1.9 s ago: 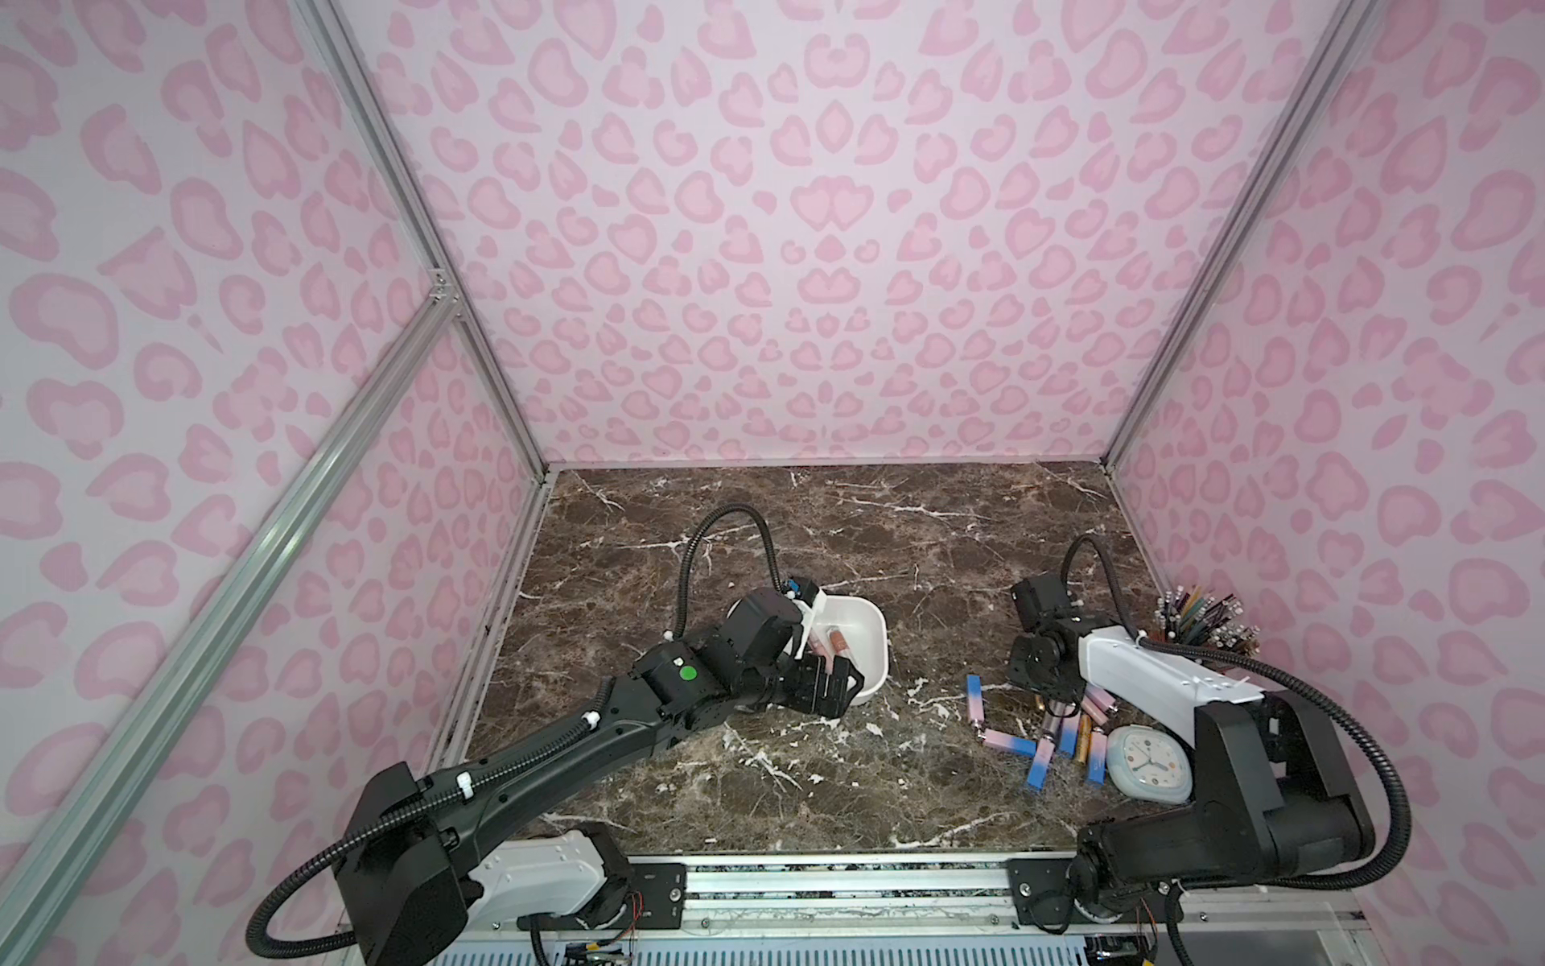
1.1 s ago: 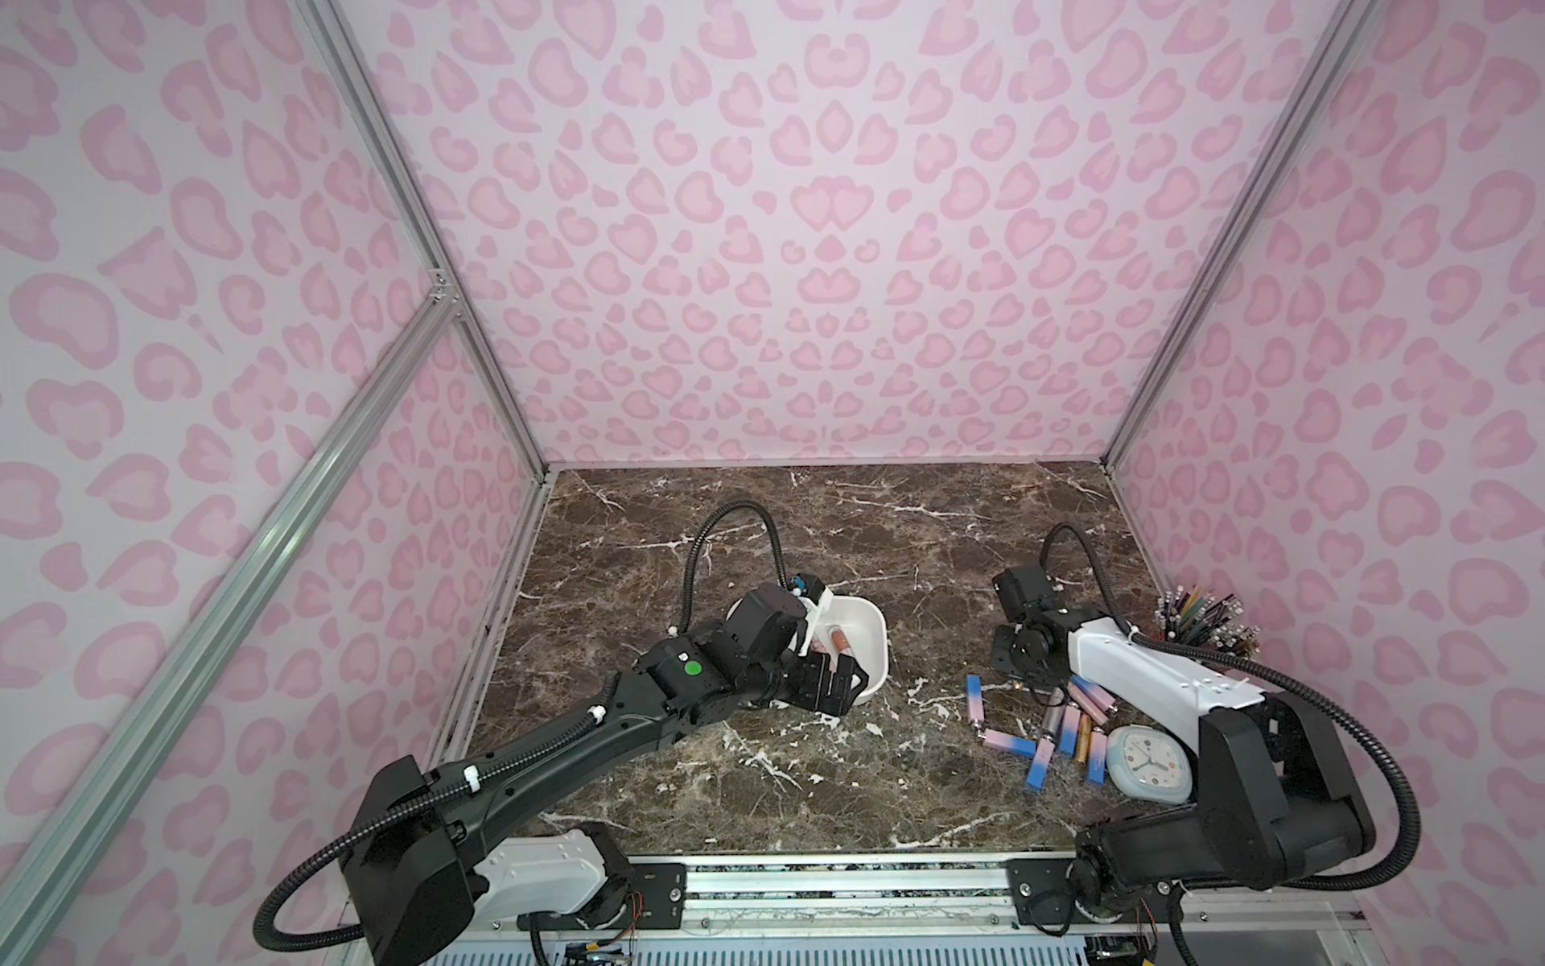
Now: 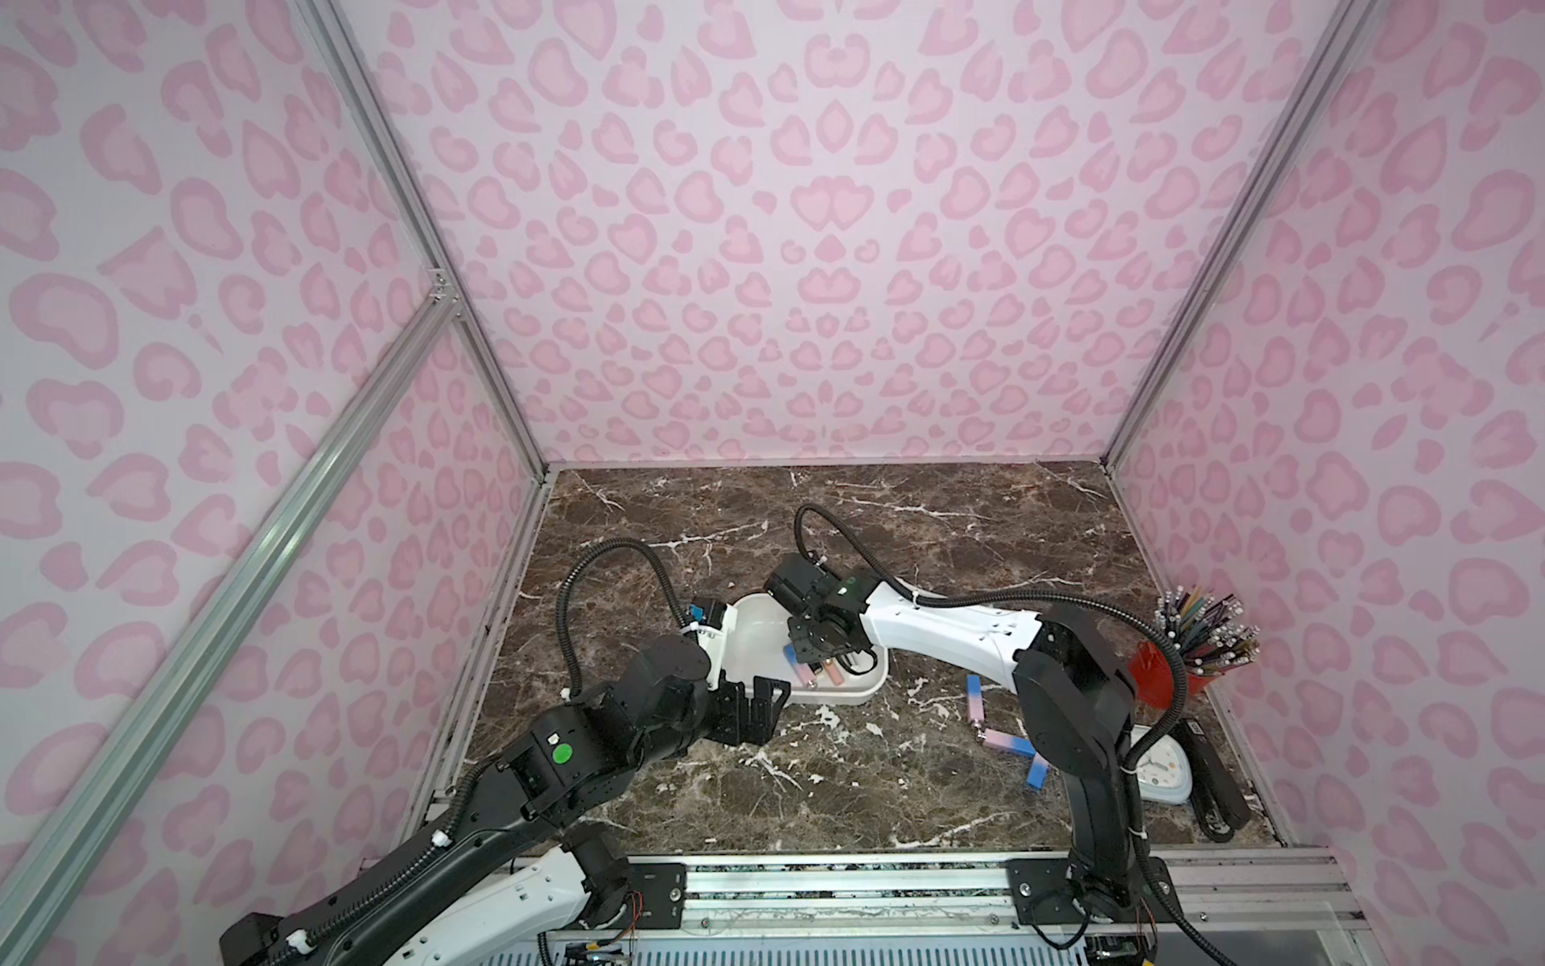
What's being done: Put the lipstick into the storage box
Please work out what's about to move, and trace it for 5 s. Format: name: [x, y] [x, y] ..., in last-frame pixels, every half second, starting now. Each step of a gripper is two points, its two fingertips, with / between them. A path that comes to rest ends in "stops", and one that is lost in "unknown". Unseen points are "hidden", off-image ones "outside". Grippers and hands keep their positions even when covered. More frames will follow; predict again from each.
silver lipstick: hidden [1055, 712] [1055, 712] [1055, 712] [1055, 712] [1055, 712] [1054, 711] [1038, 703] [1019, 693] [1003, 683] [996, 681]
pink lip gloss tube: hidden hidden hidden [1089, 705] [1089, 705] [1089, 705] [1086, 705] [1074, 698] [1064, 691] [1059, 689] [1041, 674]
robot's left gripper: [727, 675]/[789, 688] [728, 678]/[790, 690] [780, 675]/[838, 691] [799, 669]/[854, 687] [799, 671]/[854, 689] [798, 668]/[854, 687] stops
robot's right gripper: [814, 640]/[827, 636] [832, 633]/[868, 626] [1014, 639]/[1049, 648] [1046, 668]/[1080, 681] [1045, 676]/[1078, 688] [1051, 671]/[1084, 682] [1047, 667]/[1072, 676] [1049, 661]/[1065, 666] [1041, 645]/[1055, 648] [1037, 661]/[1060, 667] [1036, 649]/[1049, 652]

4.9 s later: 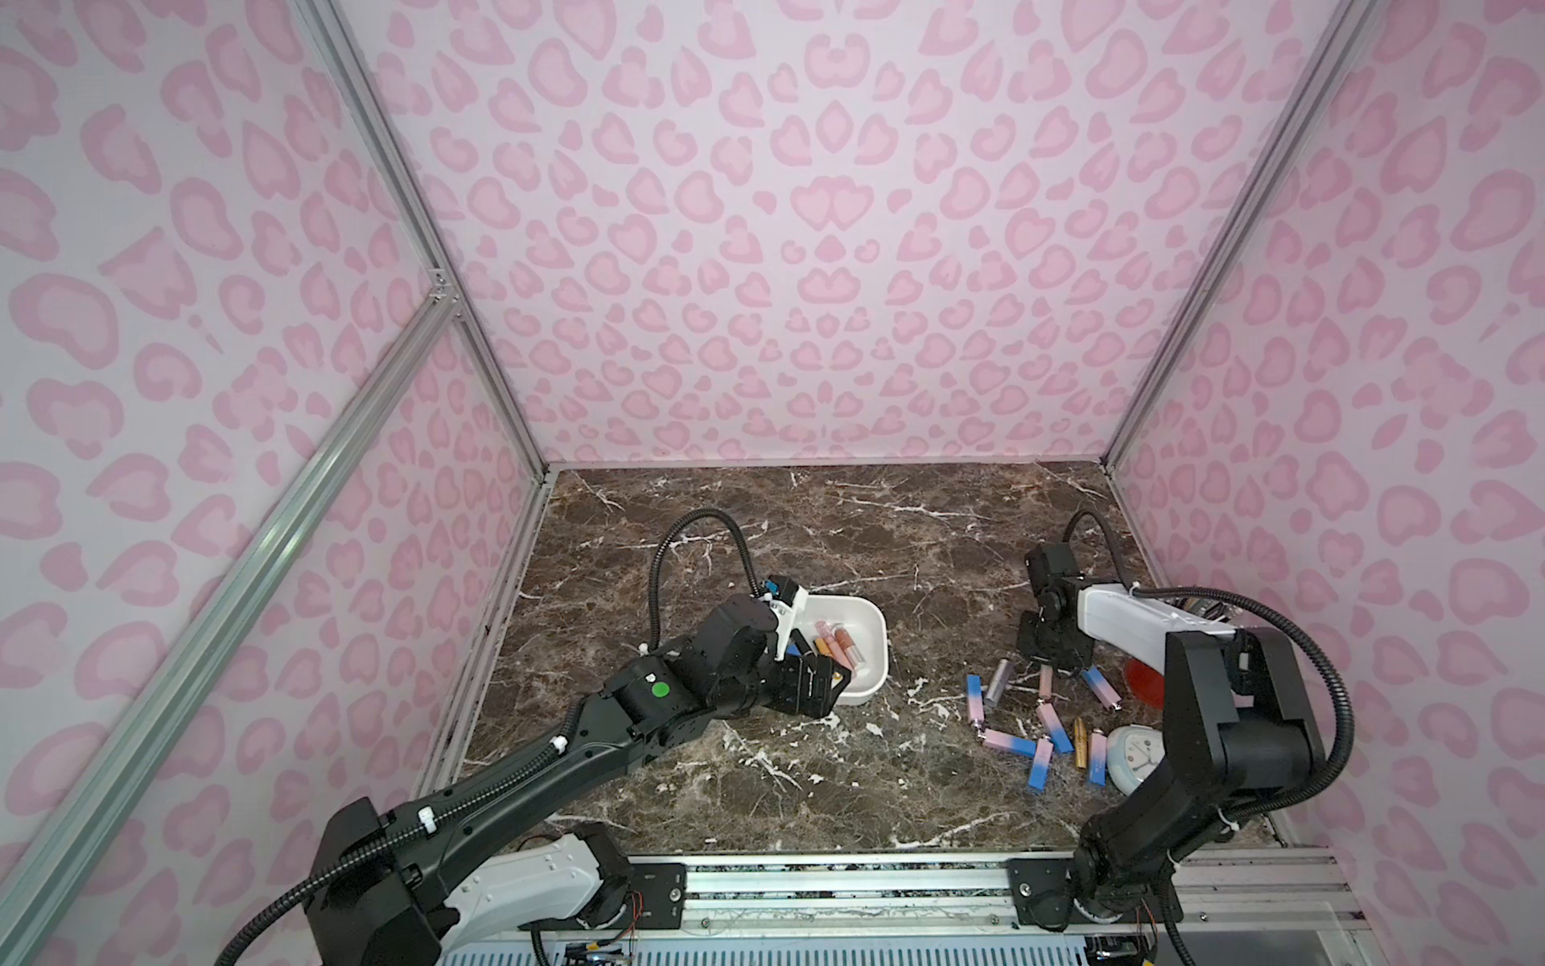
pink lip gloss tube: [1045, 681] [1024, 647] [997, 616] [951, 594] [925, 580] hidden hidden [923, 574] [911, 590] hidden hidden
robot's left gripper: [792, 661]/[849, 677] [783, 663]/[841, 676] [775, 661]/[833, 674] [760, 668]/[819, 681] [745, 666]/[805, 678] [713, 673]/[775, 684] [709, 674]/[772, 685] [708, 674]/[771, 684] [712, 671]/[776, 680] [703, 679]/[766, 686] [704, 685]/[768, 690]
robot's right gripper: [1039, 656]/[1052, 659] [1020, 633]/[1033, 636] [998, 595]/[1011, 597] [992, 604]/[1012, 606] [927, 558]/[952, 564] [902, 550]/[926, 557] [917, 560]/[932, 564] [926, 565]/[934, 567] [908, 572]/[918, 573] [831, 618]/[842, 616] [821, 658]/[838, 653]

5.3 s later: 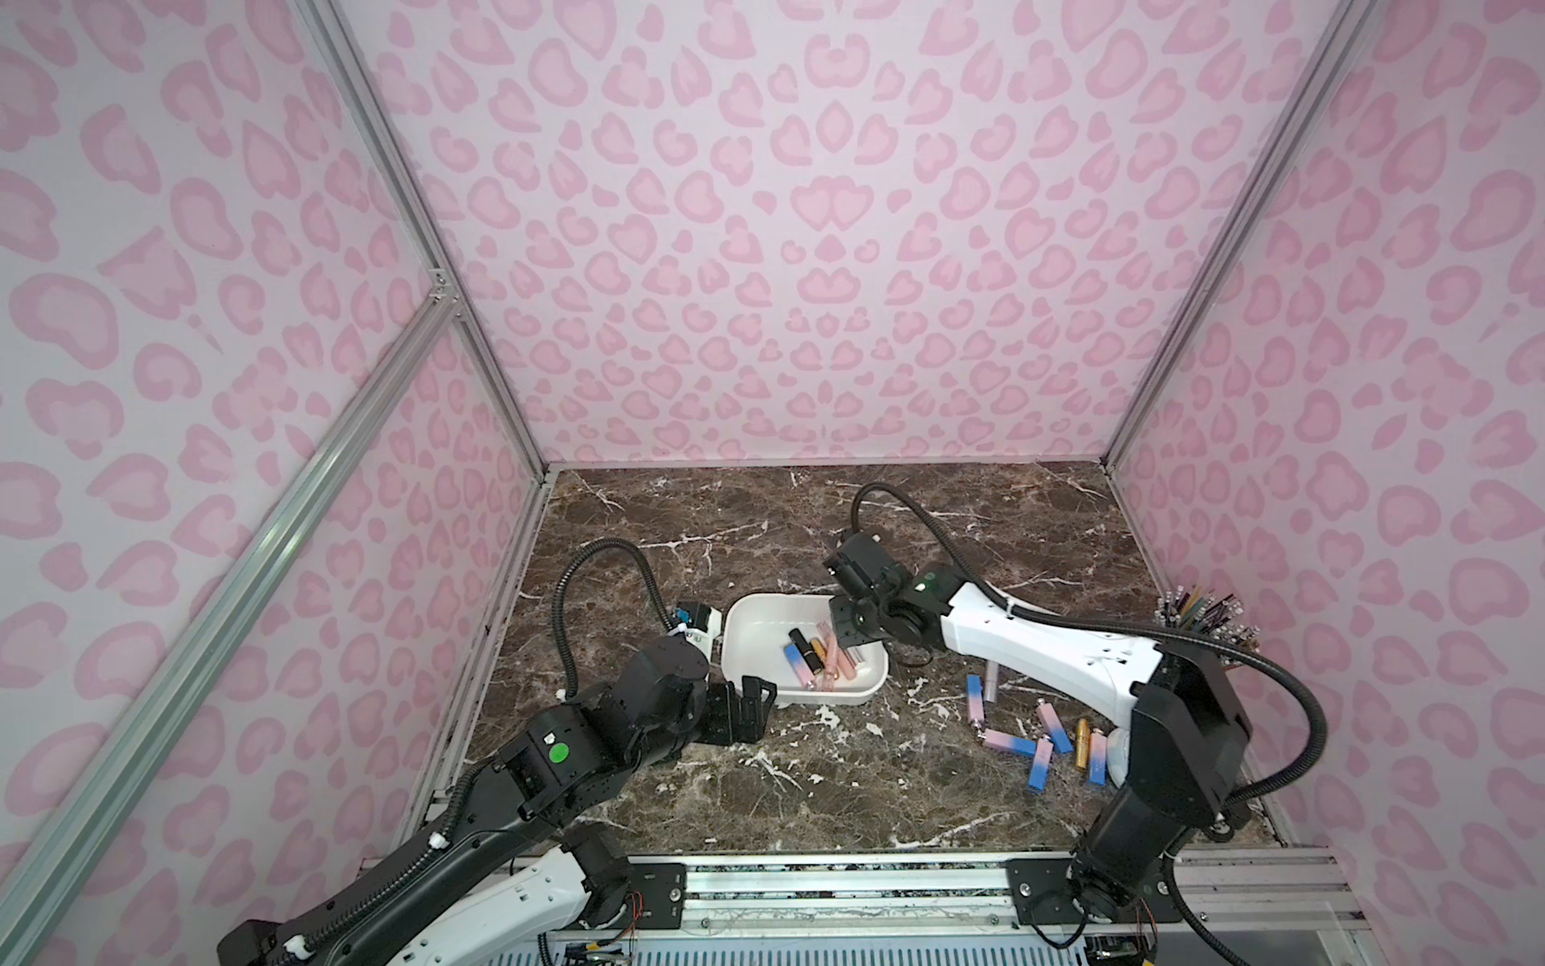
silver lipstick: [992, 679] [992, 679] [992, 679] hidden hidden hidden hidden [809, 638] hidden hidden hidden
robot's left gripper: [712, 685]/[775, 690] [777, 676]/[838, 689] [830, 662]/[892, 683] [824, 663]/[885, 684] [802, 663]/[864, 684] [733, 678]/[797, 694] [697, 686]/[763, 698] [735, 675]/[800, 693] [835, 653]/[895, 678] [833, 638]/[888, 655] [841, 627]/[897, 641]
robot's right gripper: [840, 620]/[863, 615] [995, 656]/[1022, 661] [990, 672]/[1016, 679] [986, 679]/[1002, 683] [969, 645]/[982, 647] [847, 614]/[859, 613] [807, 640]/[824, 636] [915, 622]/[942, 623] [1050, 658]/[1089, 670] [1080, 670]/[1120, 685] [1079, 674]/[1117, 689]

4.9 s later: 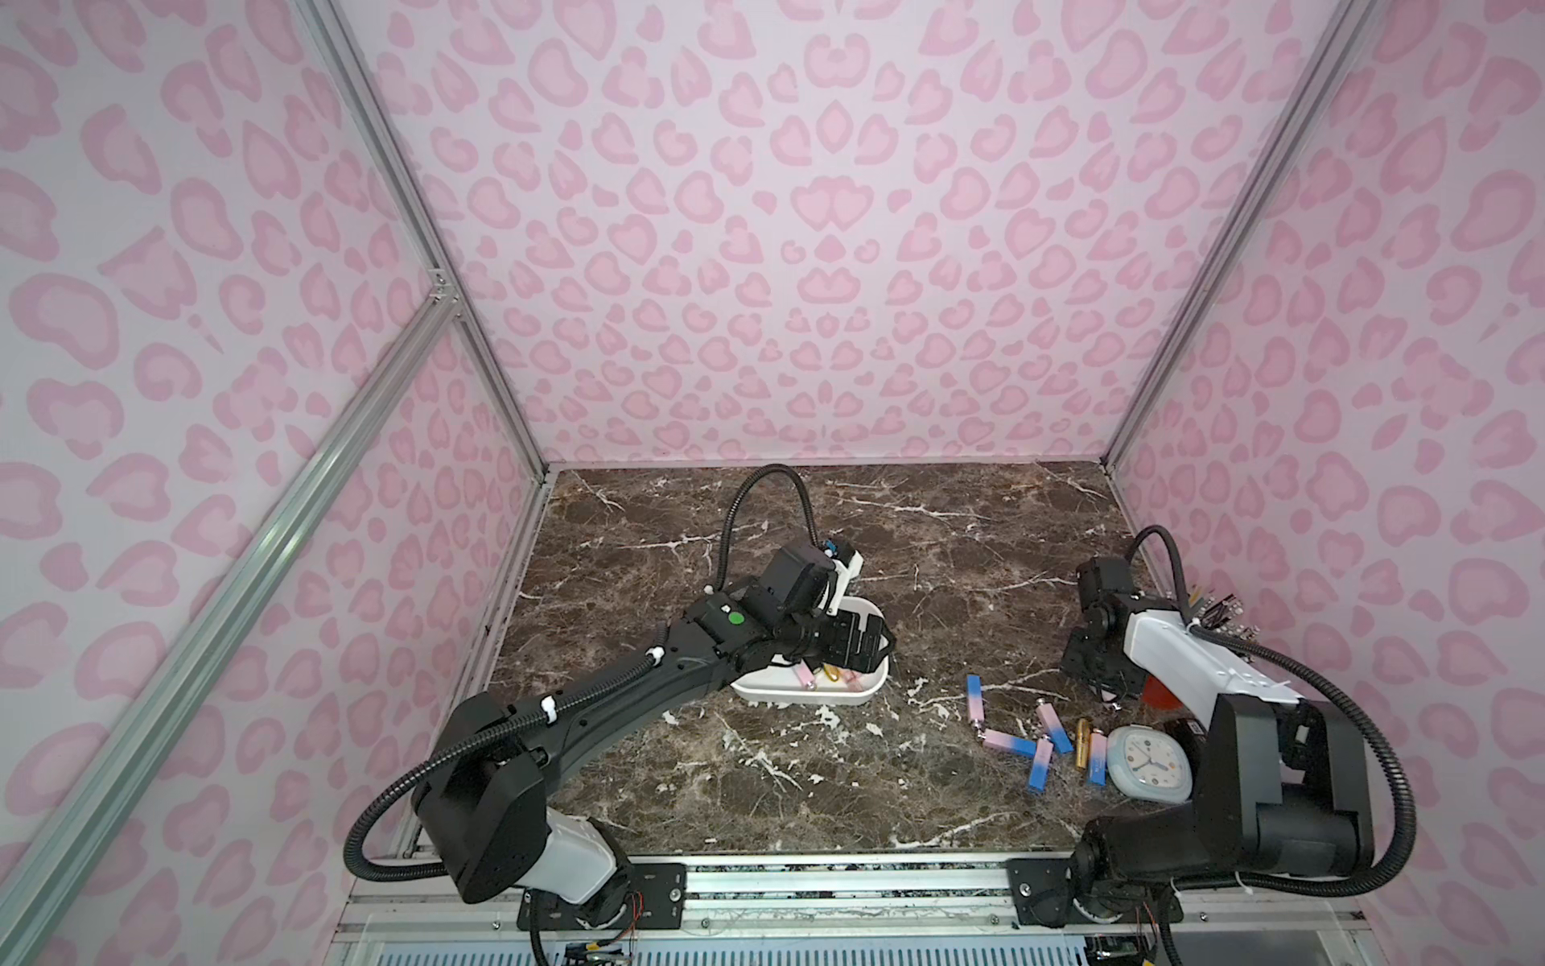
pink and blue lipstick: [1098, 683] [1090, 685] [1082, 687] [1072, 685] [1063, 681] [1060, 683] [1054, 679] [1043, 659] hidden hidden [838, 640]
robot's left gripper: [839, 629]/[894, 644] [834, 615]/[895, 623] [824, 609]/[887, 615] [793, 622]/[855, 627] [745, 639]/[806, 643] [746, 640]/[807, 644] [747, 641]/[807, 644] [743, 630]/[805, 634] [712, 638]/[776, 641] [681, 665]/[746, 665] [701, 663]/[764, 663]
robot's right gripper: [1080, 672]/[1119, 687] [1076, 670]/[1113, 686] [1073, 665]/[1092, 674] [1053, 636]/[1070, 642] [1033, 616]/[1057, 621] [1054, 679]/[1082, 686] [1051, 678]/[1063, 681] [1018, 631]/[1030, 633] [869, 602]/[880, 600] [813, 638]/[837, 632] [922, 638]/[951, 635]

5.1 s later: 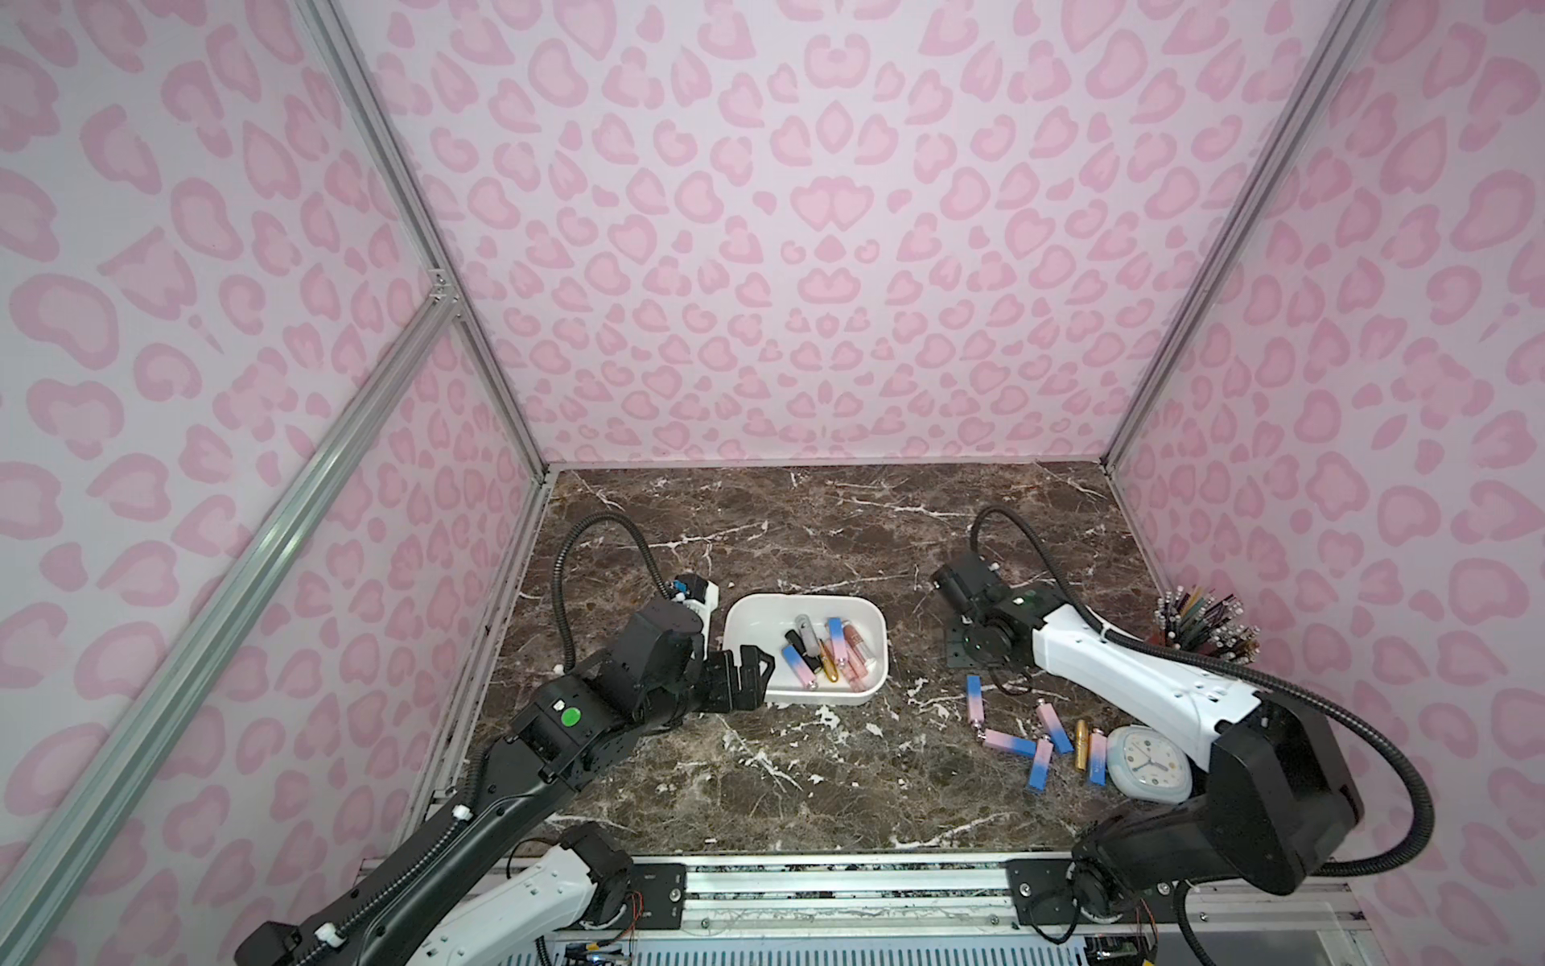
pink and blue lipstick: [1055, 727] [1055, 727] [1055, 732] [1040, 739] [1030, 724] [1024, 711] [1015, 695] [936, 655] [823, 620] [793, 653] [799, 662]
robot's left gripper: [711, 662]/[773, 662] [739, 657]/[798, 658] [741, 655]/[800, 657] [738, 653]/[796, 655] [732, 652]/[792, 654] [730, 653]/[790, 655] [730, 654]/[790, 656] [716, 662]/[777, 664] [707, 695]/[765, 695] [745, 708]/[801, 718] [809, 700]/[868, 722]
robot's right gripper: [957, 649]/[986, 649] [1020, 690]/[1052, 696] [1018, 707]/[1052, 715] [1022, 711]/[1041, 715] [1015, 691]/[1032, 694] [1008, 686]/[1033, 691] [1016, 687]/[1029, 690] [937, 605]/[949, 605] [807, 597]/[819, 595] [820, 611]/[844, 607] [943, 662]/[969, 662]

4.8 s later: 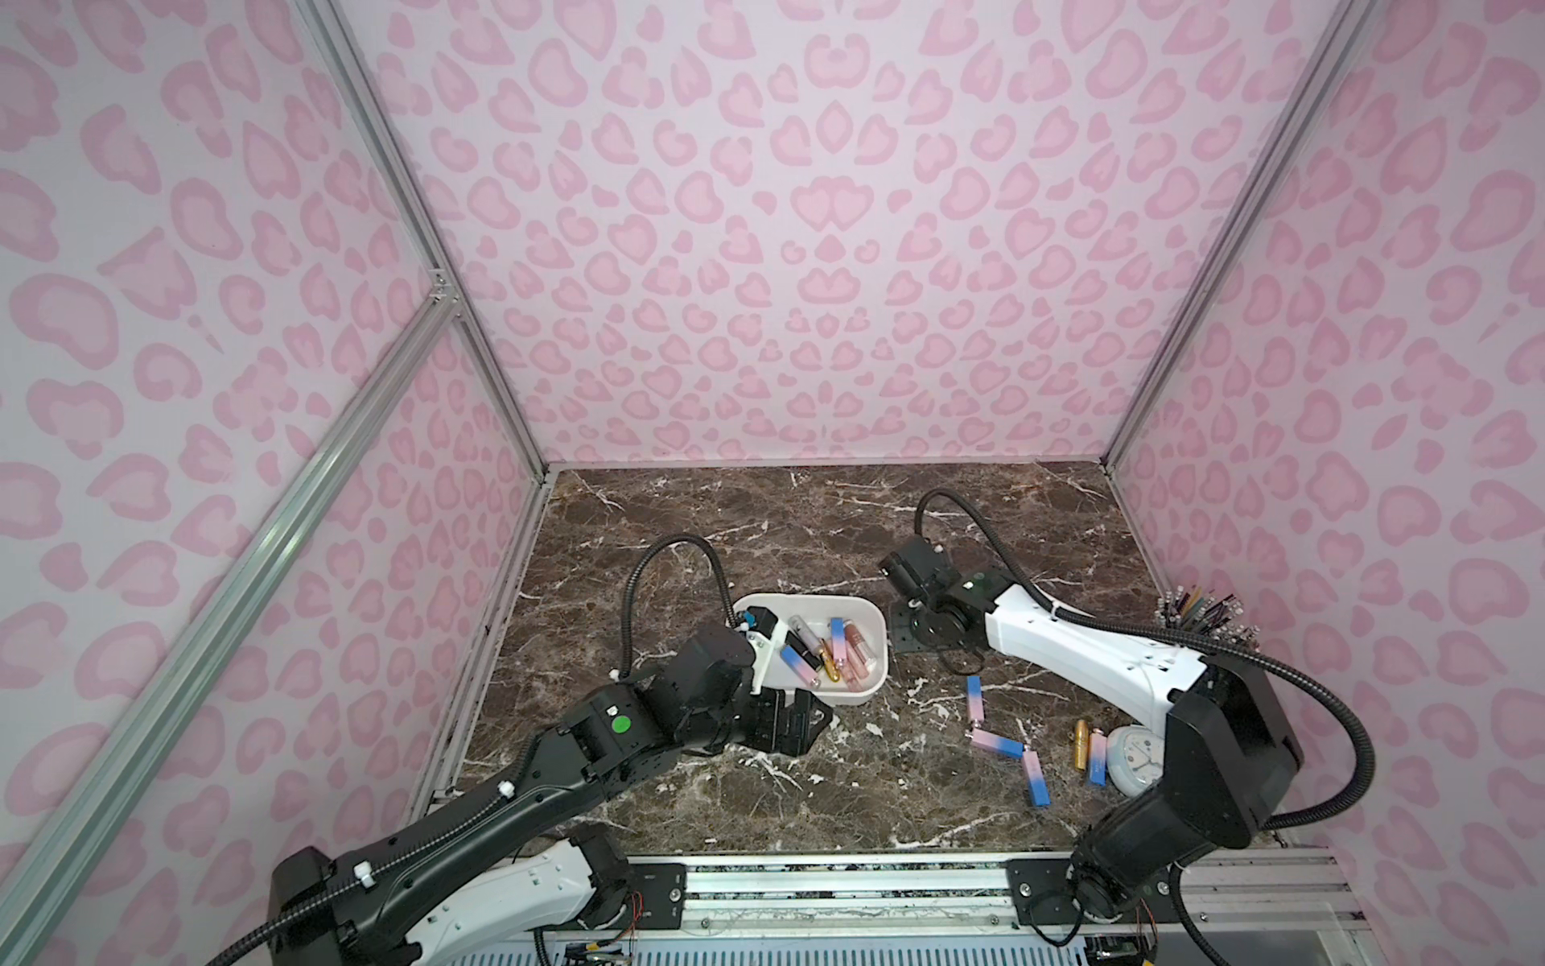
pink and blue lipstick: [975, 700] [975, 700] [975, 700] [975, 700] [972, 700] [955, 681] [793, 657] [753, 652] [753, 652] hidden hidden
robot's left gripper: [775, 702]/[832, 716] [821, 689]/[881, 713] [830, 656]/[895, 680] [840, 651]/[907, 672] [806, 679]/[869, 702] [768, 687]/[829, 707] [725, 703]/[784, 717] [701, 718]/[762, 728] [731, 713]/[792, 725] [802, 699]/[860, 719] [808, 700]/[864, 723]
robot's right gripper: [902, 632]/[928, 630] [960, 681]/[987, 683] [954, 678]/[981, 680] [954, 678]/[981, 679] [963, 688]/[979, 689] [956, 665]/[967, 666] [856, 614]/[867, 612] [804, 642]/[824, 638] [888, 651]/[916, 647] [990, 728]/[1027, 734] [1003, 753]/[1040, 767]

